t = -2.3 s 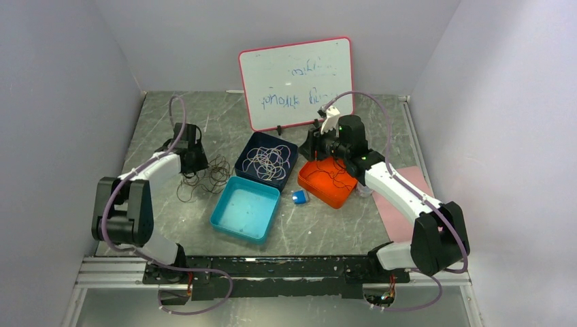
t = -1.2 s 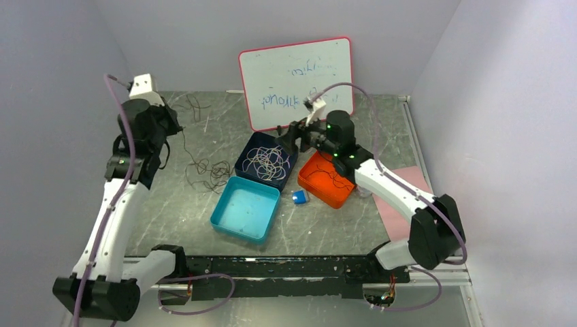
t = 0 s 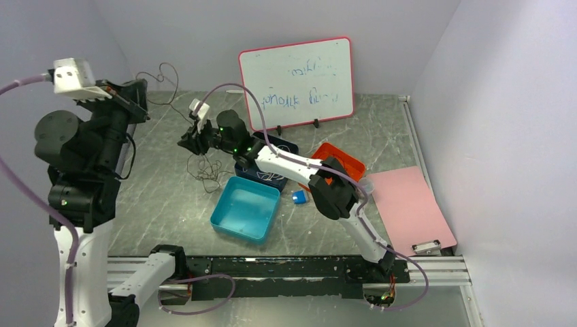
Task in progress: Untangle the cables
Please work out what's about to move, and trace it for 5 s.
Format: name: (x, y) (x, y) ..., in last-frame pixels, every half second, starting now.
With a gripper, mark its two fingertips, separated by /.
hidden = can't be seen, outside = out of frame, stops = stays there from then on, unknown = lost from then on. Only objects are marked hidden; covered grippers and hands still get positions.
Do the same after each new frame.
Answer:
thin black cable: (208, 172) (204, 180) (200, 182) (198, 182) (204, 179) (204, 179) (204, 179) (204, 179) (203, 179) (197, 172) (182, 145)
thin black cable: (211, 177) (207, 184) (200, 185) (197, 186) (204, 187) (204, 187) (204, 187) (204, 187) (204, 187) (202, 183) (206, 175)
thin black cable: (169, 99) (159, 83) (171, 121) (188, 183) (188, 180) (188, 180) (188, 180) (188, 180) (187, 180) (187, 178) (190, 166)
thin brown cable: (204, 169) (200, 174) (194, 178) (189, 185) (188, 184) (188, 184) (188, 184) (188, 184) (187, 184) (186, 183) (187, 168)
robot's left gripper: (144, 79)/(145, 79) (126, 46)/(127, 46) (104, 6)/(105, 6) (103, 11)/(105, 11) (156, 86)/(157, 86) (200, 147)/(200, 147) (212, 156)/(215, 155) (216, 163)/(222, 162) (217, 166)/(223, 165) (214, 145)/(215, 145) (174, 81)/(174, 81)
robot's right gripper: (178, 144)/(181, 139) (194, 177)/(197, 172) (197, 184)/(203, 177) (204, 166)/(214, 152) (222, 153)/(235, 140) (249, 160)/(264, 151) (254, 159)/(270, 151) (257, 162)/(273, 154) (258, 163)/(273, 155) (257, 161)/(274, 153) (224, 134)/(242, 119)

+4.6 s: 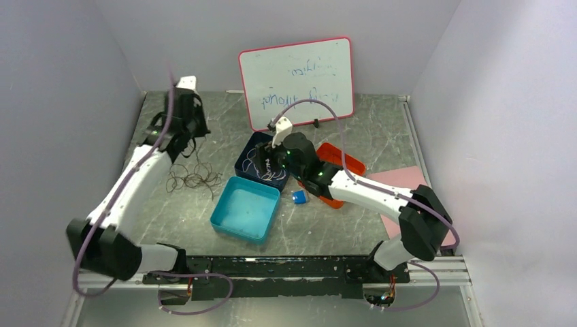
thin black cable: (196, 170) (177, 136) (173, 114) (172, 119) (180, 120) (184, 117) (183, 117) (179, 109) (163, 102) (182, 105) (193, 125)
thin black cable: (202, 182) (208, 172) stops
thin black cable: (187, 178) (191, 161) (195, 165) stops
thin brown cable: (186, 182) (187, 162) (189, 174) (189, 181) stops
robot's left gripper: (205, 124)/(205, 124) (162, 70)/(163, 70) (165, 70)/(166, 70) (175, 82)/(175, 82) (181, 82)/(181, 82) (185, 82)/(185, 82) (170, 60)/(170, 60) (167, 52)/(167, 52) (162, 48)/(163, 48) (168, 58)/(169, 58) (194, 90)/(195, 90)
robot's right gripper: (253, 158)/(270, 148) (211, 128)/(228, 110) (175, 131)/(186, 107) (172, 134)/(185, 112) (173, 126)/(187, 103) (165, 112)/(178, 95) (176, 135)/(178, 131) (193, 168)/(198, 161) (211, 185)/(220, 170) (225, 169)/(240, 152) (266, 137)/(290, 128)

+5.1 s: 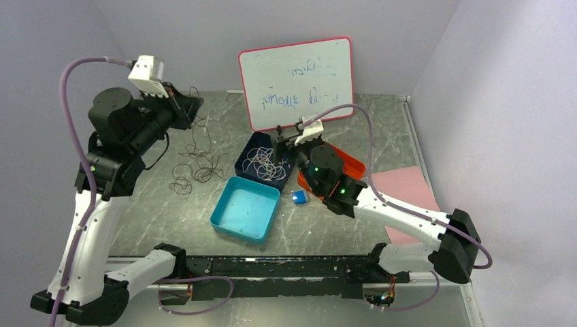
thin black cable: (197, 131) (230, 155) (241, 190) (240, 198) (239, 205) stops
robot's left gripper: (202, 99)/(203, 99) (236, 129)/(237, 129) (252, 160)/(253, 160) (257, 184)/(258, 184) (255, 203)/(255, 203) (245, 188)/(259, 189) (223, 164)/(238, 163) (223, 169)/(235, 169) (224, 181)/(232, 181) stops
robot's right gripper: (273, 136)/(298, 128) (281, 136)/(307, 130) (285, 138)/(310, 133) (285, 138)/(311, 133) (284, 141)/(309, 135) (283, 142)/(308, 136) (283, 141)/(308, 136) (284, 143)/(309, 138) (282, 145)/(307, 139) (281, 147)/(305, 141) (279, 149)/(303, 142)

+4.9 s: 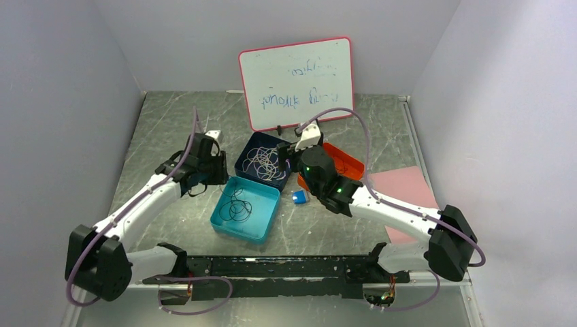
thin black cable: hidden hidden (234, 196) (251, 207) stops
thin black cable: hidden hidden hidden (197, 168) (197, 168) (197, 168) (197, 168) (197, 168) (196, 165) (192, 142) (185, 118)
thin brown cable: hidden hidden hidden (189, 181) (189, 181) (189, 181) (189, 181) (189, 181) (189, 179) (188, 169) (193, 157)
robot's left gripper: (220, 178)/(228, 178) (222, 186)/(227, 186) (234, 188)/(234, 188) (259, 201)/(259, 201) (245, 204)/(253, 205) (237, 177)/(252, 180) (195, 167)/(207, 164) (190, 162)/(202, 159) (199, 158)/(200, 158) (187, 131)/(187, 131) (163, 96)/(163, 96)
robot's right gripper: (279, 149)/(303, 142) (278, 150)/(302, 143) (277, 150)/(301, 143) (276, 152)/(299, 145) (275, 151)/(298, 143) (273, 151)/(296, 143) (273, 151)/(297, 144) (276, 150)/(300, 142) (282, 148)/(306, 141) (282, 146)/(306, 140) (262, 146)/(284, 134)

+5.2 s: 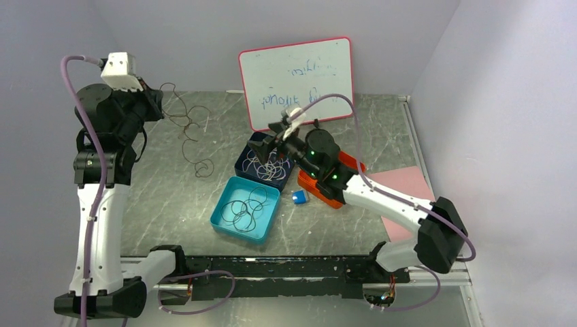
thin black cable: (182, 110) (179, 117) (178, 116) (163, 95) (146, 72) (157, 85) (192, 129) (219, 173) (242, 208) (242, 213) (242, 214)
thin brown cable: (197, 153) (204, 157) (204, 157) (202, 171) (200, 186) (203, 184) stops
robot's left gripper: (160, 91)/(161, 91) (160, 101)/(161, 101) (162, 104)/(162, 104) (133, 63)/(134, 63) (113, 46)/(114, 46) (123, 56)/(123, 56) (175, 109)/(176, 109) (236, 166)/(237, 166) (239, 183)/(239, 183) (241, 197)/(241, 197) (233, 198)/(245, 201)
robot's right gripper: (248, 141)/(268, 124) (200, 117)/(214, 93) (172, 124)/(179, 111) (168, 156)/(169, 153) (180, 172)/(182, 169) (199, 154)/(202, 150) (264, 132)/(270, 129) (289, 134)/(296, 132) (290, 137)/(298, 135) (291, 140)/(298, 137) (291, 143)/(298, 140)

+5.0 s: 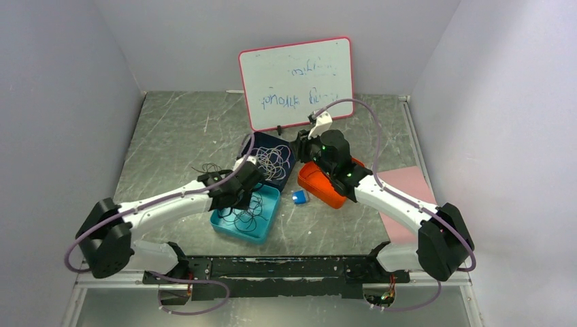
thin brown cable: (205, 182) (205, 182) (205, 182) (205, 182) (204, 181) (195, 167) (187, 138) (200, 130) (217, 138) (223, 135) (220, 116)
robot's left gripper: (233, 199)/(244, 201) (216, 169)/(231, 169) (189, 167)/(201, 163) (189, 169)/(199, 159) (195, 174)/(200, 168) (188, 156)/(189, 156) (181, 113)/(181, 113) (201, 115)/(202, 115) (225, 126)/(225, 126) (230, 114)/(231, 114) (218, 82)/(218, 83)
robot's right gripper: (291, 143)/(298, 140) (290, 143)/(298, 140) (291, 148)/(299, 145) (290, 151)/(298, 149) (290, 152)/(298, 149) (289, 152)/(297, 150) (259, 142)/(271, 133) (215, 139)/(225, 124) (223, 129)/(233, 120) (225, 131)/(227, 129) (232, 153)/(233, 152)

